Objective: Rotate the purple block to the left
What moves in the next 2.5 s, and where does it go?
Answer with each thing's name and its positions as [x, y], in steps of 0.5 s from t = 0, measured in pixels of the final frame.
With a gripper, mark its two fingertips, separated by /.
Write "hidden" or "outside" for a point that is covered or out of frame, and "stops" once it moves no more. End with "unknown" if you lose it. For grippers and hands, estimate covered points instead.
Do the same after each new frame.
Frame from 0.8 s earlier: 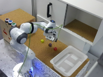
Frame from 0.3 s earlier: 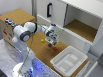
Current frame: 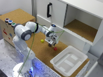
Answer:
purple block: [50, 45] [50, 45] [50, 45] [50, 44] [48, 44] [47, 45]
gripper: [54, 44]/[49, 42] [54, 45]/[49, 42] [52, 44]/[50, 43] [52, 43]/[50, 42] [50, 42]/[48, 42] [49, 42]/[47, 43]

